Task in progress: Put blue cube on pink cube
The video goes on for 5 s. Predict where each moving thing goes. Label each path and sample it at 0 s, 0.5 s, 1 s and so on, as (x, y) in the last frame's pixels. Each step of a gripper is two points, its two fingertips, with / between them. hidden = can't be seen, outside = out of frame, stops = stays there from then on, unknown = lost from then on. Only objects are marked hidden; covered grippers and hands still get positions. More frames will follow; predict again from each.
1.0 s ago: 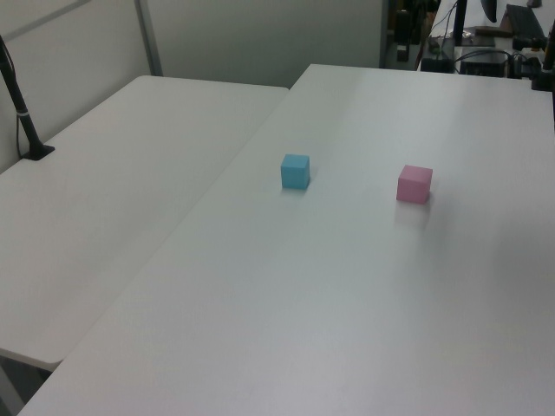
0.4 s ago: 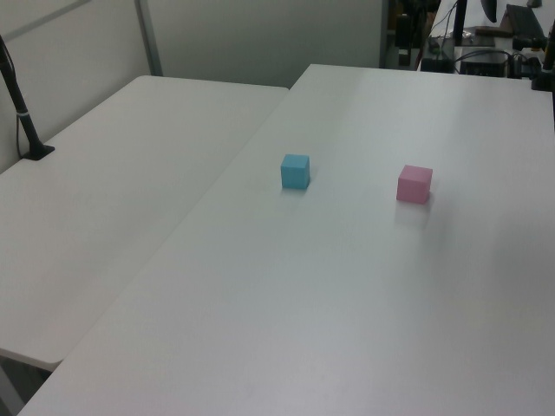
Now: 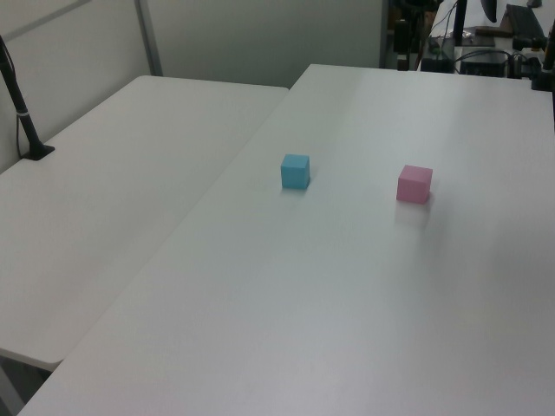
blue cube: (296, 172) (296, 172) (296, 172) (296, 172) (296, 172) (296, 172) (295, 173) (294, 174) (298, 128) (319, 92) (368, 86)
gripper: (413, 54)/(403, 71) (413, 54)/(403, 71) (403, 52)/(394, 69) (368, 63)/(357, 79) (303, 111)/(290, 128) (302, 141)/(291, 161) (298, 154)/(288, 175) (294, 162)/(287, 175) (293, 141)/(287, 153) (315, 72)/(306, 81) (374, 75)/(367, 85)

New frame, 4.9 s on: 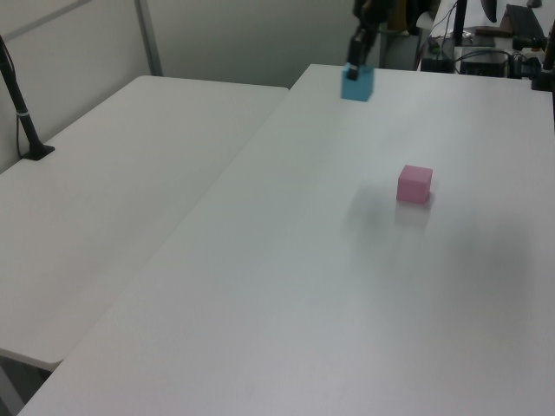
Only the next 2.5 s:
blue cube: (357, 82) (410, 100) (420, 109) (418, 142) (418, 158) (421, 162)
gripper: (359, 70)/(352, 79) (410, 87)/(405, 97) (419, 97)/(415, 107) (417, 131)/(413, 142) (415, 145)/(411, 158) (417, 137)/(411, 158)

